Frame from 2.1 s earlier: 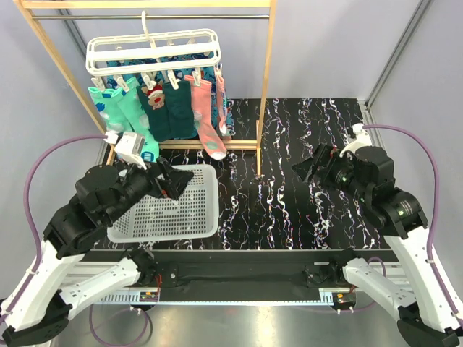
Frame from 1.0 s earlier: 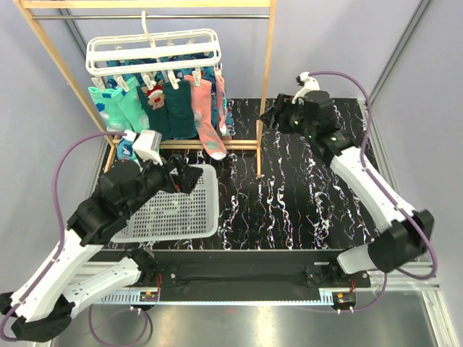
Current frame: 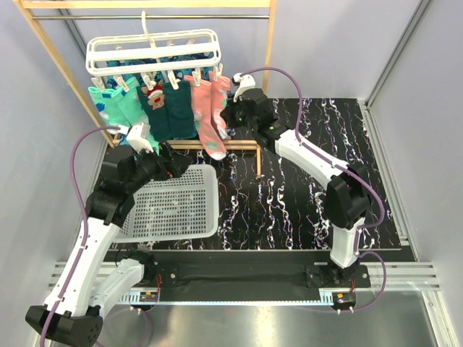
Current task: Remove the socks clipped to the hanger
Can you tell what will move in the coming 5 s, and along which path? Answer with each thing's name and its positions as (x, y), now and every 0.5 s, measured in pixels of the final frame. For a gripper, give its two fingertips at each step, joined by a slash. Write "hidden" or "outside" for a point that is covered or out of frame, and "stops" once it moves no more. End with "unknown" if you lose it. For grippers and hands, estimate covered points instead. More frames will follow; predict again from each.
pink dotted sock: (220, 106) (225, 108) (224, 111) (223, 116) (221, 123) (222, 124) stops
robot's left gripper: (172, 160)/(191, 158) (190, 149)/(208, 150) (210, 134)/(229, 139) (223, 133)/(223, 133) (223, 135)/(223, 135) (224, 139)/(224, 139) stops
robot's right gripper: (222, 114)/(223, 114) (226, 108)/(226, 108) (221, 121)/(221, 121) (216, 122)/(219, 123) (218, 86)/(233, 85) (217, 71)/(233, 69) (216, 70)/(230, 68) (212, 70)/(227, 69) (214, 70)/(225, 68) (219, 67)/(219, 67) (216, 66)/(223, 65)

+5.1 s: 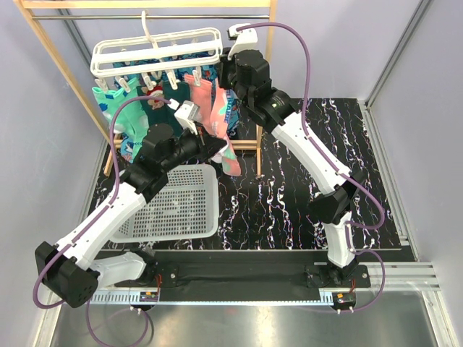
pink dotted sock: (223, 127) (222, 144) (202, 168) (158, 187) (147, 202) (143, 202) stops
robot's left gripper: (226, 141)/(226, 141) (222, 144)/(222, 144) (195, 156)/(195, 156) (147, 176)/(147, 175) (147, 186)/(164, 175) (144, 188)/(159, 175) (135, 203)/(148, 186) (146, 174)/(161, 162) (173, 170)/(190, 164) (184, 156)/(203, 154) (194, 142)/(214, 143)
robot's right gripper: (219, 66)/(221, 65) (220, 63)/(220, 63) (218, 69)/(223, 68) (220, 92)/(245, 89) (245, 108)/(268, 104) (218, 132)/(229, 128) (202, 140)/(214, 132) (199, 130)/(214, 119) (209, 130)/(209, 130) (206, 125)/(206, 125) (205, 131)/(205, 131)

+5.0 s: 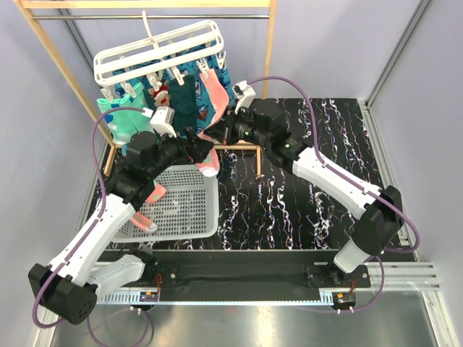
pink dotted sock: (212, 121) (215, 117) (214, 120) (215, 126) (213, 131) (213, 132) (213, 133) (213, 131) (210, 133) (209, 135) (211, 144)
robot's left gripper: (193, 142)/(213, 143) (205, 141)/(212, 142) (210, 144)/(210, 144) (212, 150)/(212, 150) (210, 157)/(210, 157) (211, 159)/(211, 159) (211, 159)/(211, 159) (212, 159)/(212, 159) (209, 162)/(209, 162) stops
robot's right gripper: (205, 131)/(205, 131) (205, 131)/(205, 131) (205, 119)/(219, 116) (200, 80)/(221, 74) (200, 84)/(218, 76) (194, 75)/(210, 69) (191, 75)/(206, 70) (199, 70)/(199, 70) (199, 69)/(199, 69) (195, 71)/(202, 68) (201, 67)/(201, 67)

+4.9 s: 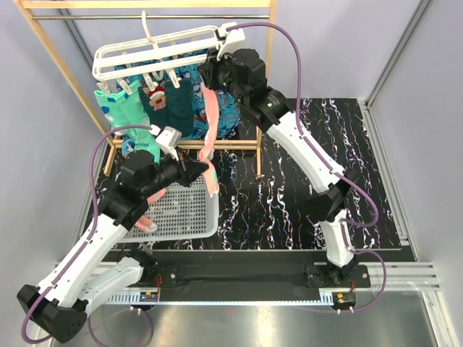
pink dotted sock: (210, 135) (215, 178) (198, 181) (175, 199) (166, 210) stops
dark green reindeer sock: (179, 108) (182, 108) (179, 108) (182, 107) (182, 105) (182, 106) (183, 105) (190, 106) (194, 112) (193, 122) (199, 115)
robot's left gripper: (208, 165)/(208, 165) (207, 166)/(207, 166) (179, 175)/(179, 175) (144, 201)/(159, 193) (159, 183)/(180, 174) (157, 169)/(176, 162) (164, 169)/(182, 164) (158, 162)/(177, 157) (159, 141)/(179, 138) (162, 110)/(180, 108) (167, 129)/(183, 128)
robot's right gripper: (199, 67)/(204, 66) (200, 68)/(200, 68) (200, 93)/(220, 87) (222, 131)/(245, 124) (208, 132)/(228, 122) (181, 116)/(200, 104) (176, 112)/(191, 101) (188, 114)/(188, 114) (194, 113)/(194, 113) (192, 128)/(192, 128) (198, 117)/(198, 117)

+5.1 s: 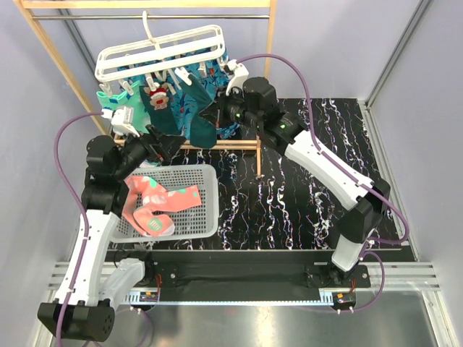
dark green reindeer sock: (200, 113) (200, 111) (198, 112) (197, 115) (194, 120) (196, 122) stops
robot's left gripper: (168, 136)/(185, 137) (187, 138)/(205, 143) (194, 131)/(211, 135) (205, 135)/(205, 135) (203, 142)/(203, 142) (205, 146)/(205, 146) stops
robot's right gripper: (201, 114)/(201, 114) (203, 111)/(203, 111) (198, 115)/(198, 115) (193, 114)/(201, 114) (181, 87)/(200, 79) (178, 85)/(197, 79) (172, 77)/(189, 74) (171, 74)/(184, 73) (171, 71)/(184, 70) (172, 72)/(181, 72) (175, 72)/(178, 72)

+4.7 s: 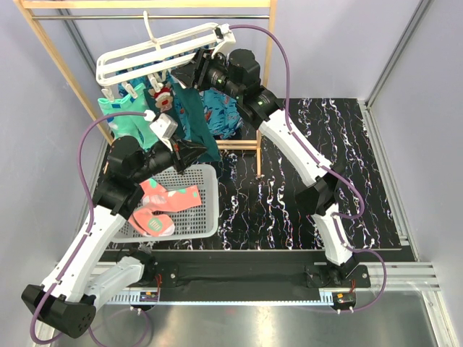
dark green reindeer sock: (198, 123) (198, 123) (196, 125) (202, 151) (205, 177) (186, 180) (169, 183) (169, 183) (166, 183) (155, 179) (157, 192)
white clip hanger: (161, 54) (161, 54) (161, 54) (161, 54) (162, 54) (173, 55) (183, 56) stops
robot's left gripper: (207, 148)/(207, 148) (207, 148)/(207, 148) (205, 151)/(205, 151) (205, 152)/(205, 152) (204, 155)/(204, 155) (172, 165)/(172, 165) (150, 169)/(169, 162) (153, 179)/(170, 172) (164, 183)/(164, 183) (152, 173)/(152, 173) (151, 178)/(151, 178)
robot's right gripper: (172, 72)/(181, 71) (177, 72)/(177, 72) (176, 72)/(177, 72) (176, 73)/(178, 73) (176, 74)/(178, 74) (178, 92)/(196, 89) (196, 109)/(213, 103) (214, 132)/(232, 125) (228, 130)/(247, 121) (229, 130)/(248, 122) (233, 130)/(252, 122)

